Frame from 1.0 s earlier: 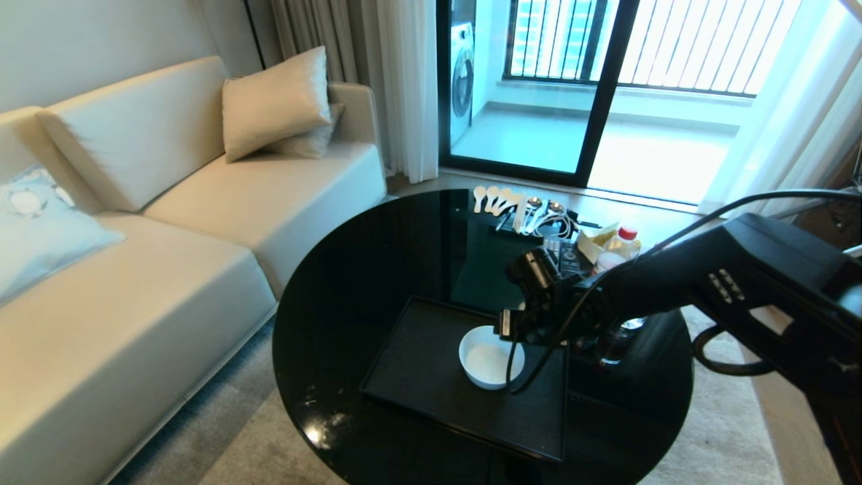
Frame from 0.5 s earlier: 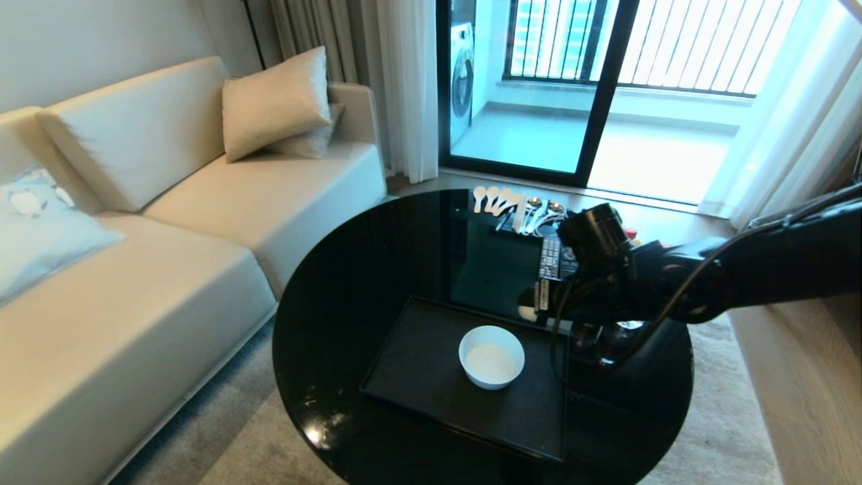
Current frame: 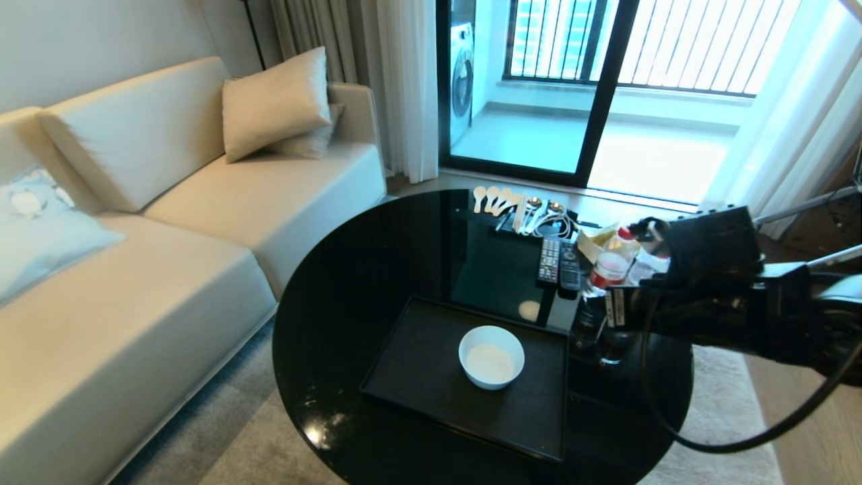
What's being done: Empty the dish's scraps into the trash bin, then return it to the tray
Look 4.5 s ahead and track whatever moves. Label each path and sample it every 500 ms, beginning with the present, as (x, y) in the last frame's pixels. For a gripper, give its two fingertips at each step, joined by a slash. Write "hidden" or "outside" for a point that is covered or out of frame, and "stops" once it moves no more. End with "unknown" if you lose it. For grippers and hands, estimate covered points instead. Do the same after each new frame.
robot's right gripper: (587, 302)/(621, 301) (668, 325)/(669, 325) (740, 364)/(742, 364) (811, 447)/(813, 447) outside outside outside stops

